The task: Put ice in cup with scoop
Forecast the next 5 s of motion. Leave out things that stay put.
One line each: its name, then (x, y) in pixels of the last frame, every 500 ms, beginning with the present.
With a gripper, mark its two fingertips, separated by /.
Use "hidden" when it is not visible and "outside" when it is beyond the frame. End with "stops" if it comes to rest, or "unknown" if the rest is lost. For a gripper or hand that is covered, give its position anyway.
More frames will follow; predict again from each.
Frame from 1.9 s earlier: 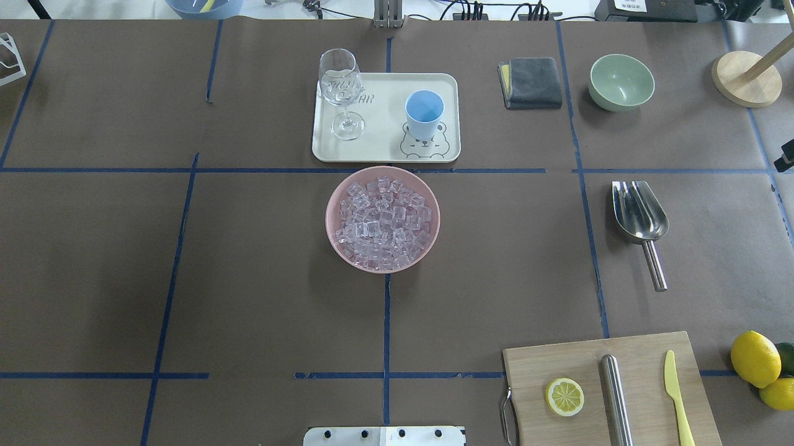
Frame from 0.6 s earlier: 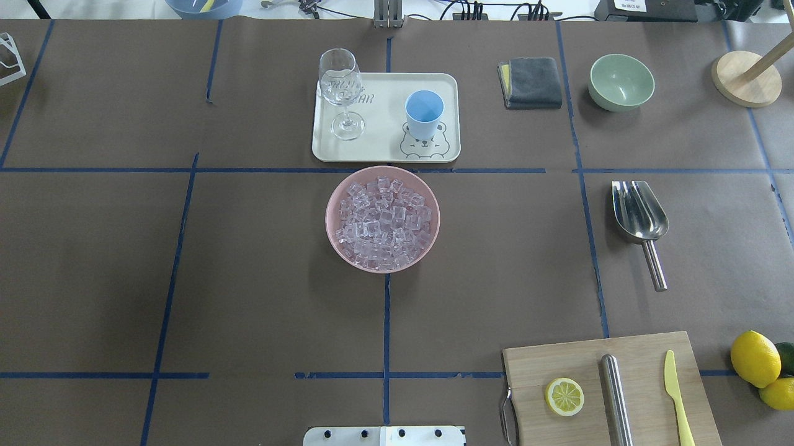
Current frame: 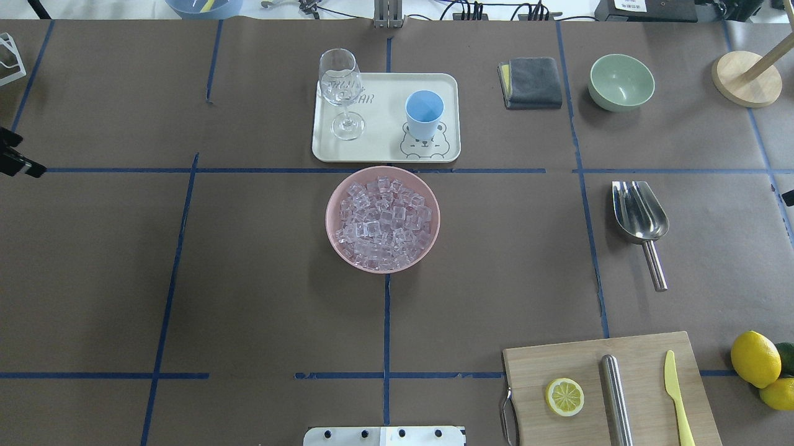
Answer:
robot's left gripper: (24, 147)/(44, 175) (156, 186)/(154, 228) (266, 218)/(261, 262) (295, 227)/(292, 273) (307, 228)/(303, 273) stops
robot's right gripper: (785, 201)/outside (771, 203)/outside (762, 204)/outside (742, 205)/(783, 200) (698, 220)/(740, 217) (648, 242)/(694, 240) (640, 260)/(686, 255) (636, 270)/(682, 263) (633, 276)/(679, 269) (633, 280)/(677, 273) (628, 280)/(668, 273)

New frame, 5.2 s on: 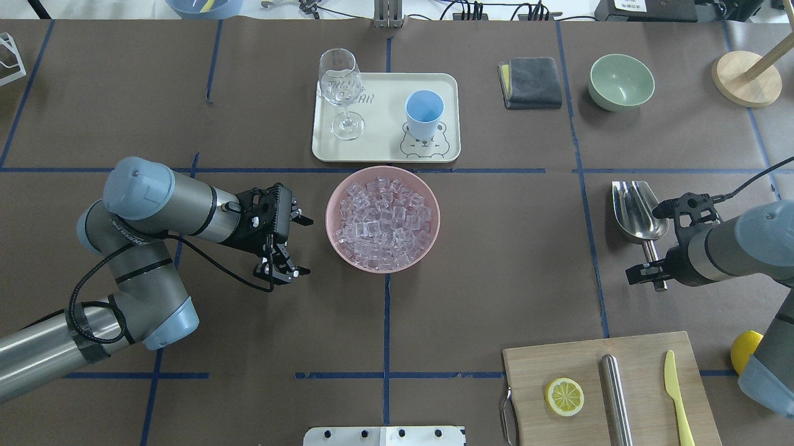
metal scoop: (640, 227) (628, 222) (596, 219) (558, 216) (498, 216) (459, 219) (452, 228) (453, 231) (457, 227) (456, 220) (442, 215)
robot's left gripper: (310, 227)/(306, 272) (309, 226)/(306, 271) (308, 224)/(304, 268) (308, 221)/(305, 266) (310, 217)/(308, 262) (312, 214)/(310, 259) stops
robot's right gripper: (629, 279)/(664, 273) (637, 274)/(647, 272) (619, 269)/(629, 266) (575, 276)/(584, 271) (521, 277)/(530, 270) (496, 268)/(505, 259) (499, 269)/(506, 258) (511, 259)/(517, 247) (501, 245)/(507, 232) (497, 238)/(502, 225) (484, 229)/(489, 216)

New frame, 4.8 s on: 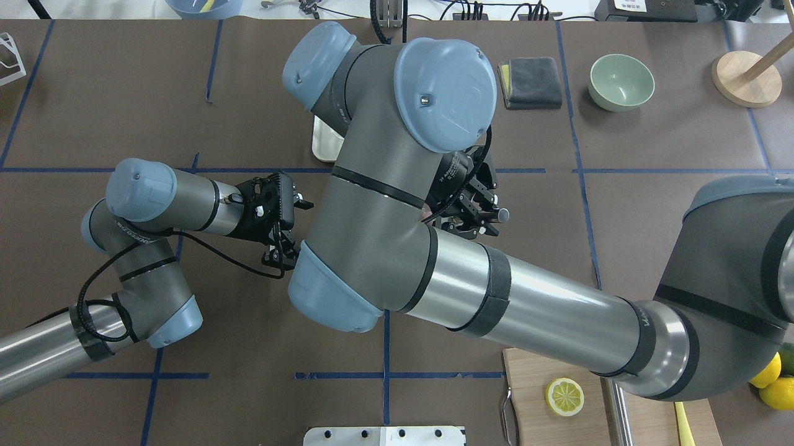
metal scoop: (452, 217) (435, 213) (432, 213) (420, 217) (410, 221) (408, 221) (413, 222) (416, 225) stops
robot's right gripper: (492, 233)/(498, 220) (480, 228)/(486, 215) (481, 229)/(486, 216) (474, 242)/(479, 229) (465, 247)/(469, 234) (462, 248)/(466, 236) (469, 252)/(473, 240) (476, 262)/(480, 251) stops

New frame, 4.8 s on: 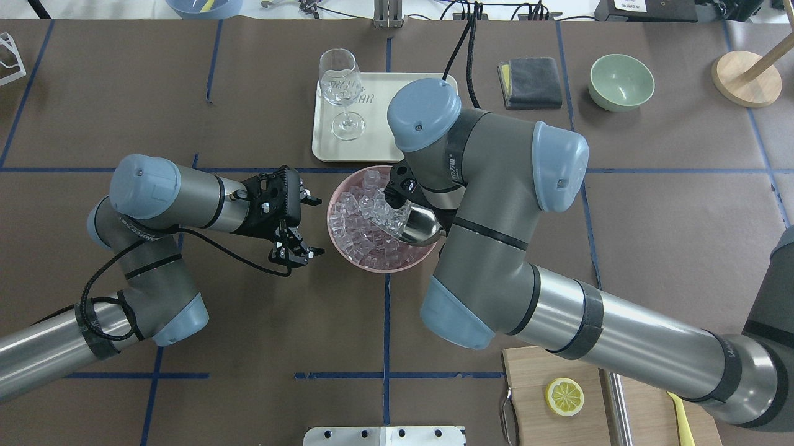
metal scoop: (417, 225) (420, 225) (421, 225) (421, 225) (422, 216) (438, 183) (466, 134) (459, 114) (462, 116) (463, 115) hidden
clear ice cubes: (383, 212) (386, 210) (388, 209) (387, 207) (391, 197) (410, 163) (444, 115) (440, 100) (442, 106) (443, 109) hidden
robot's left gripper: (318, 206)/(320, 251) (318, 204)/(320, 250) (317, 202)/(320, 247) (318, 200)/(320, 245) (317, 197)/(319, 242) (314, 190)/(317, 236) stops
robot's right gripper: (475, 257)/(481, 246) (475, 261)/(481, 251) (469, 265)/(475, 255) (468, 268)/(474, 259) (466, 270)/(473, 261) (484, 238)/(492, 229) (502, 189)/(511, 182) (492, 166)/(501, 160) (499, 165)/(508, 159) (502, 158)/(511, 151) (513, 153)/(522, 146)

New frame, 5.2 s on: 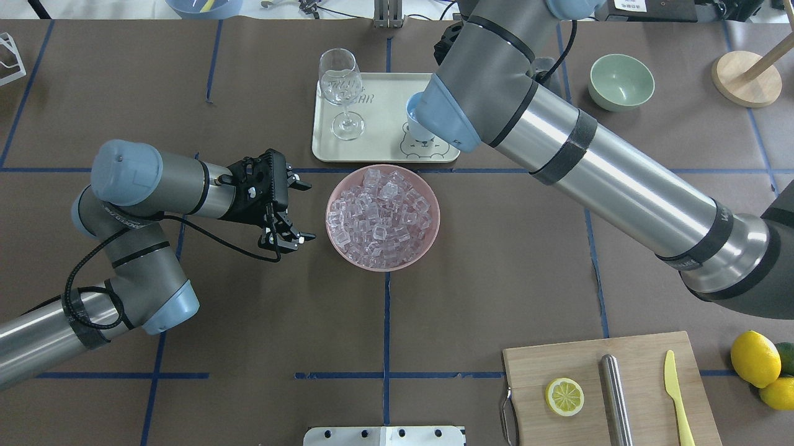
metal scoop: hidden hidden (509, 124) (531, 162) (570, 197) (605, 233) (622, 248) (627, 253) stops
robot's left gripper: (308, 191)/(311, 236) (309, 191)/(312, 236) (306, 189)/(309, 234) (298, 186)/(301, 232) (293, 180)/(297, 225) (282, 181)/(283, 226) (274, 185)/(273, 230) (270, 187)/(269, 231) (271, 188)/(270, 232) (269, 187)/(269, 231) (233, 181)/(235, 224)
robot's right gripper: (518, 152)/(526, 144) (522, 151)/(531, 143) (541, 172)/(552, 166) (535, 223)/(548, 222) (557, 253)/(569, 255) (604, 293)/(616, 294) (623, 305)/(635, 305) (629, 309)/(641, 309) (627, 312)/(639, 311) (615, 304)/(658, 304) (640, 263)/(690, 268)

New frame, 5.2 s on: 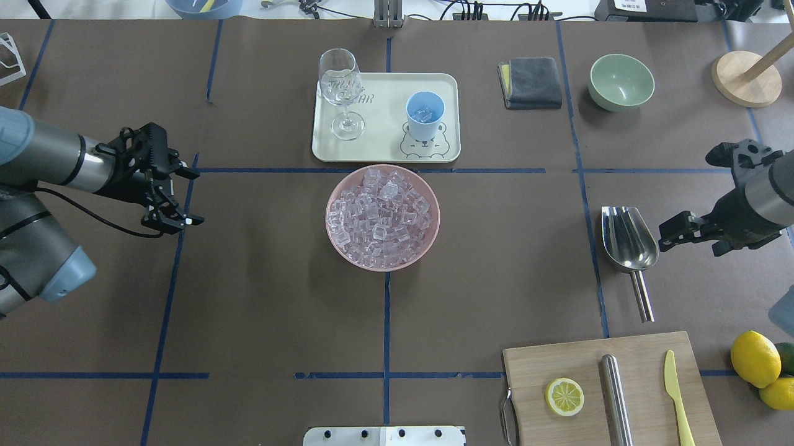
robot's left gripper: (200, 180)/(204, 222) (79, 174)/(93, 211) outside outside outside outside outside outside outside outside outside
robot's right gripper: (661, 248)/(711, 252) (722, 214)/(772, 213) (741, 210)/(791, 206) (779, 197)/outside (790, 192)/outside (787, 181)/outside outside outside stops

